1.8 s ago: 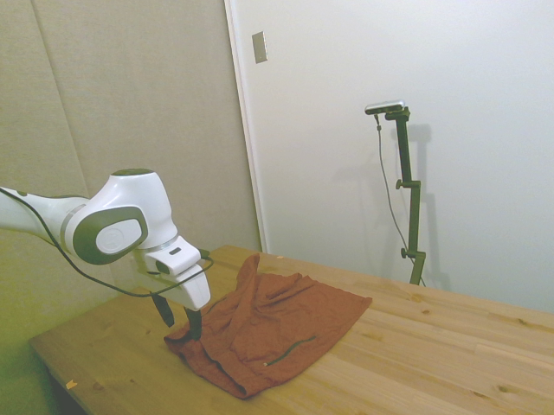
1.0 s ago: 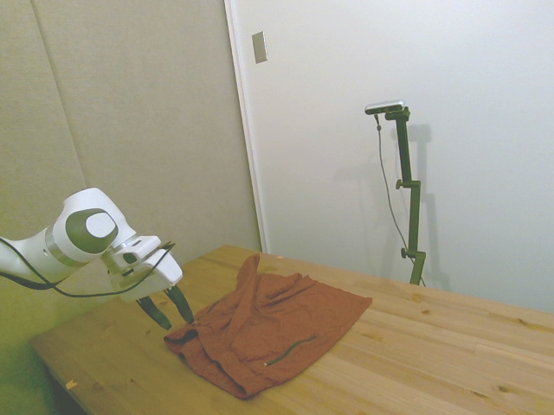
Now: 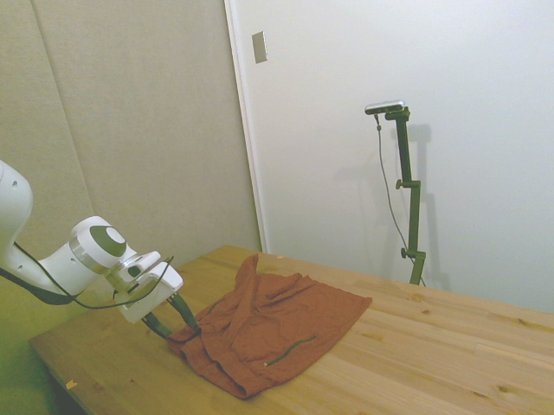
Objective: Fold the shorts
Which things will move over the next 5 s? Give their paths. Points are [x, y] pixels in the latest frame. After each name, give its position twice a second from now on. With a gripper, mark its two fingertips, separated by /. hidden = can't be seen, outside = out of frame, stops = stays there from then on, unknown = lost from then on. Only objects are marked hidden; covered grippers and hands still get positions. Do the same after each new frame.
rust-orange shorts: [266, 326] [266, 326] [267, 326] [267, 326] [264, 327] [261, 329] [262, 327] [273, 331] stops
gripper: [193, 326]/[174, 338] [196, 326]/[177, 339] [192, 333]/[180, 340] [187, 338]/[182, 341] [169, 347]/[169, 347] [169, 322]/[169, 322] [197, 298]/[197, 298] [258, 372]/[258, 372] [278, 393]/[274, 387] [272, 365]/[255, 349] [208, 329]/[183, 328]

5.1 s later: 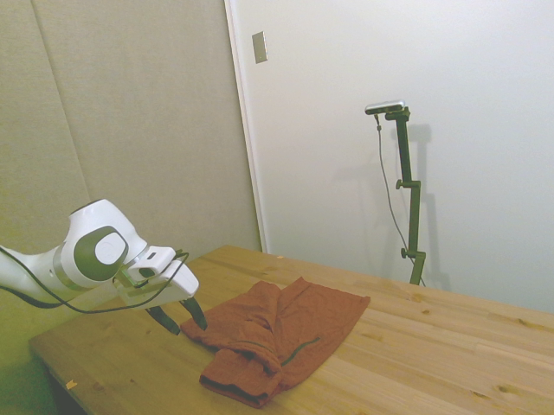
rust-orange shorts: [275, 333] [275, 333] [276, 333] [276, 332] [277, 332] [280, 333] [284, 334] [288, 335] stops
gripper: [204, 326]/[180, 330] [206, 315]/[184, 327] [204, 316]/[182, 328] [217, 313]/[196, 324] [217, 316]/[202, 323] [214, 320]/[207, 323] [220, 320]/[220, 320] [282, 286]/[282, 286] [326, 283]/[326, 283] [352, 282]/[352, 282] [348, 283]/[338, 281]

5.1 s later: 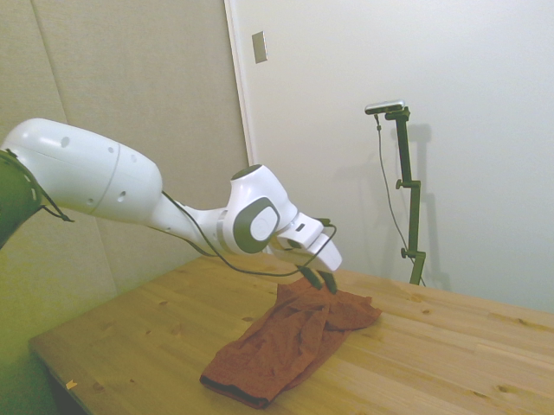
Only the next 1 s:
gripper: [332, 291]/[322, 288] [237, 309]/[215, 300] [168, 331]/[144, 321]

